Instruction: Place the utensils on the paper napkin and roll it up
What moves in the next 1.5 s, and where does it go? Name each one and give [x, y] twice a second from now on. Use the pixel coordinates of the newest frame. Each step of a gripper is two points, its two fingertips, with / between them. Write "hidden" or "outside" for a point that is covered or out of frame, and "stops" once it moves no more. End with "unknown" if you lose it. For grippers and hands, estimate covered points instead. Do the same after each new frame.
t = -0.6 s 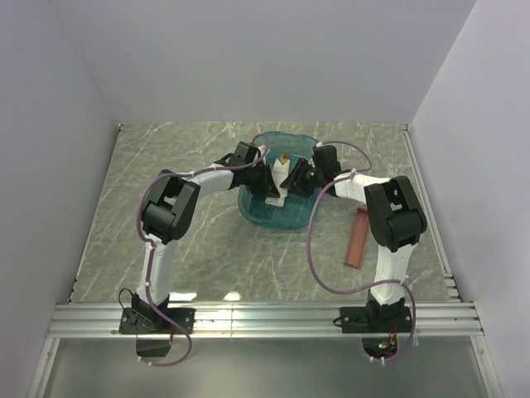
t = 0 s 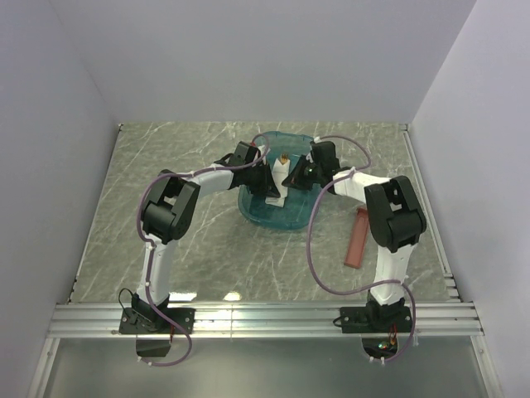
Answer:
left gripper: [280, 196]/[276, 197] [281, 192]/[277, 194] [289, 157]/[281, 160] [251, 160]/[243, 168]
right gripper: [282, 184]/[286, 186] [282, 187]/[287, 189] [282, 166]/[292, 170] [320, 169]/[326, 180]

